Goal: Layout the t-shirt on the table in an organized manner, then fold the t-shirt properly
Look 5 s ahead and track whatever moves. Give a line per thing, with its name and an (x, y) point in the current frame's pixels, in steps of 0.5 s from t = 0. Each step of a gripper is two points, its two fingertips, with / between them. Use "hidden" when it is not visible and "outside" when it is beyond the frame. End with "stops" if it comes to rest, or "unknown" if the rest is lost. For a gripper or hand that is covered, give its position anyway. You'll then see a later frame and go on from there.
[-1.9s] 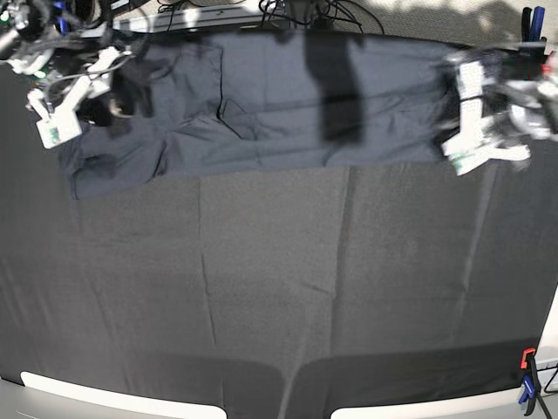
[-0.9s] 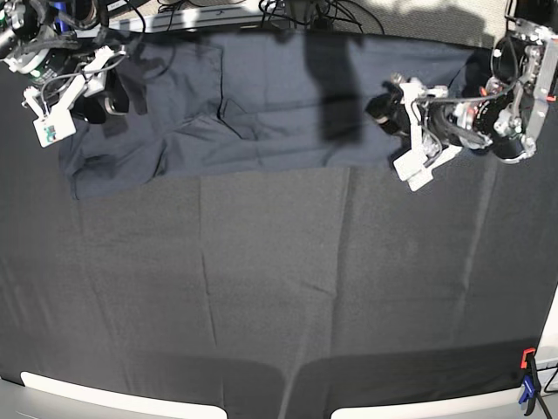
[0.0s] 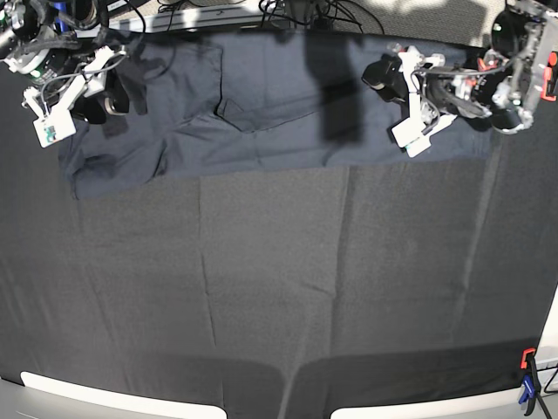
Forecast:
robot's left gripper: (376, 85)/(367, 73) (370, 94)/(361, 81) (303, 145)/(292, 134) (297, 115)/(286, 106) (289, 79)/(280, 69) (255, 140)/(244, 131) (230, 89)/(221, 78) (213, 99)/(199, 78) (314, 166)/(293, 143) (465, 175)/(442, 161) (516, 127)/(494, 119)
robot's right gripper: (122, 106)/(103, 115) (122, 106)/(103, 115) (79, 102)/(59, 110) (48, 110)/(29, 115) (49, 109)/(29, 114) (49, 109)/(29, 114) (49, 109)/(29, 114) (51, 113)/(26, 119) (73, 138)/(46, 148) (84, 124)/(58, 135) (84, 123)/(58, 135)

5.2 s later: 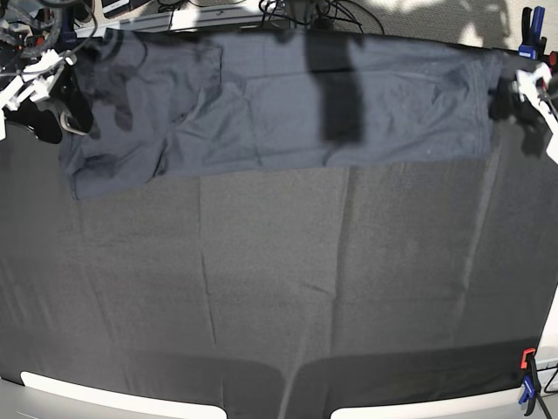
dark navy t-shirt: (266, 105) (266, 105) (266, 104) (266, 104) (269, 108) (284, 121) (305, 127) (301, 128) (278, 122) (265, 119) (263, 119)
robot's left gripper: (513, 117)/(494, 112) (492, 106)/(476, 103) (465, 100)/(451, 97) (463, 103)/(461, 103) (474, 118)/(472, 118) (498, 171)/(496, 171) (525, 186)/(523, 186) (484, 189)/(482, 189) (406, 149)/(405, 149) (330, 134)/(328, 133) (330, 150)/(327, 149)
robot's right gripper: (84, 123)/(58, 134) (84, 123)/(58, 134) (84, 123)/(58, 134) (84, 123)/(58, 134) (84, 123)/(58, 134) (84, 123)/(58, 134) (84, 123)/(58, 134) (78, 149)/(52, 157) (76, 161)/(49, 169) stops

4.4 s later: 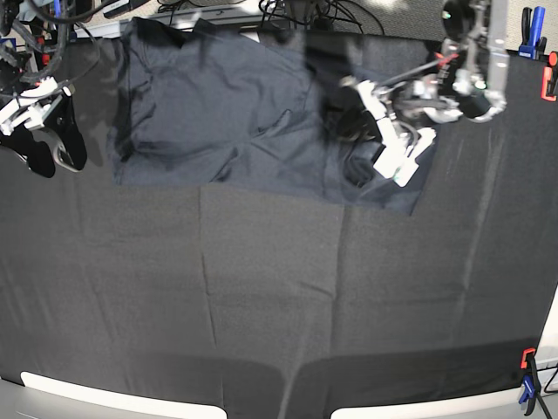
dark navy t-shirt: (265, 120) (263, 119) (261, 118) (259, 118) (259, 118) (259, 119) (259, 119) (259, 119) (259, 119) (259, 119) (257, 130)
robot's left gripper: (339, 135)/(337, 134) (331, 154)/(329, 153) (313, 141)/(311, 140) (302, 146)/(284, 135) (365, 225)/(343, 213) (359, 191)/(339, 181) (353, 208)/(332, 199) (352, 205)/(331, 195) (351, 205)/(331, 195) (351, 205)/(331, 195) (347, 201)/(327, 191)
robot's right gripper: (77, 162)/(50, 170) (77, 162)/(50, 170) (77, 162)/(50, 170) (79, 158)/(52, 166) (80, 157)/(53, 165) (79, 157)/(53, 165) (67, 127)/(43, 127) (96, 139)/(80, 132) (157, 142)/(138, 141) (168, 129)/(151, 129) (156, 153)/(155, 153)

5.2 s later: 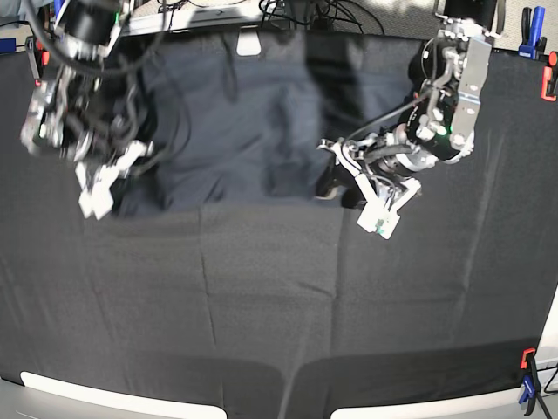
dark navy t-shirt: (256, 134) (180, 189) (201, 190) (222, 190) (244, 190) (253, 190) stops
robot's left gripper: (335, 199)/(315, 189) (310, 180)/(293, 170) (319, 143)/(301, 133) (321, 144)/(303, 133) (323, 132)/(306, 121) (326, 126)/(309, 115) (348, 127)/(331, 113) (357, 131)/(339, 118) stops
robot's right gripper: (142, 179)/(141, 179) (79, 239)/(78, 239) (134, 250)/(133, 250) (212, 246)/(211, 246) (265, 244)/(263, 244) (300, 242)/(276, 249) (326, 275)/(303, 285) (223, 245)/(194, 254) (168, 210)/(137, 217) (197, 203)/(170, 209) (207, 198)/(198, 201)

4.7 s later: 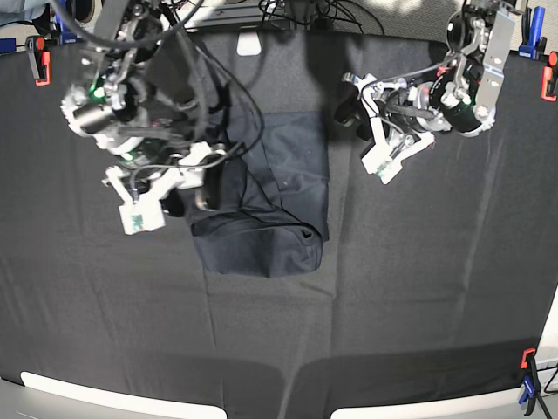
dark navy t-shirt: (255, 188) (257, 188) (259, 188) (260, 187) (256, 180) (256, 178) (256, 177) (256, 178) (248, 181) (249, 176) (266, 179)
robot's left gripper: (357, 131)/(339, 118) (357, 131)/(339, 118) (394, 143)/(374, 134) (395, 142)/(375, 133) (395, 142)/(375, 133) (393, 178)/(373, 169) (314, 179)/(297, 163) (282, 129)/(266, 112) (294, 133)/(276, 119) (311, 154)/(293, 141) (359, 201)/(341, 188)
robot's right gripper: (212, 205)/(185, 213) (207, 203)/(206, 203) (297, 168)/(296, 169) (319, 128)/(318, 129) (297, 108)/(293, 112) (341, 117)/(321, 143) (273, 291)/(245, 305) (259, 284)/(237, 288) (232, 251)/(212, 255) (222, 222)/(203, 226) (206, 215)/(187, 220)

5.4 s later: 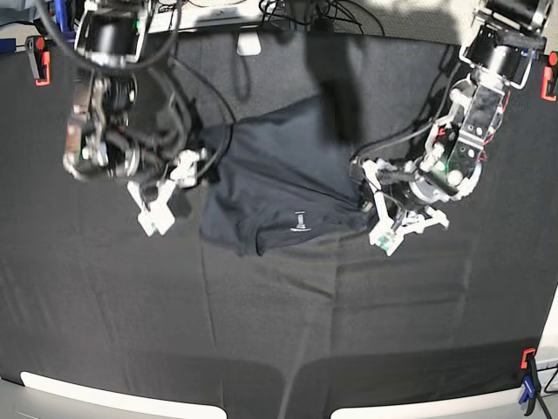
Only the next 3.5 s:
robot's left gripper: (389, 216)/(371, 204) (374, 223)/(356, 211) (362, 241)/(342, 227) (445, 179)/(421, 173) (458, 68)/(435, 59) outside outside outside
robot's right gripper: (220, 177)/(201, 183) (223, 174)/(203, 183) (169, 212)/(144, 220) (167, 140)/(142, 155) (174, 23)/(150, 41) outside outside outside

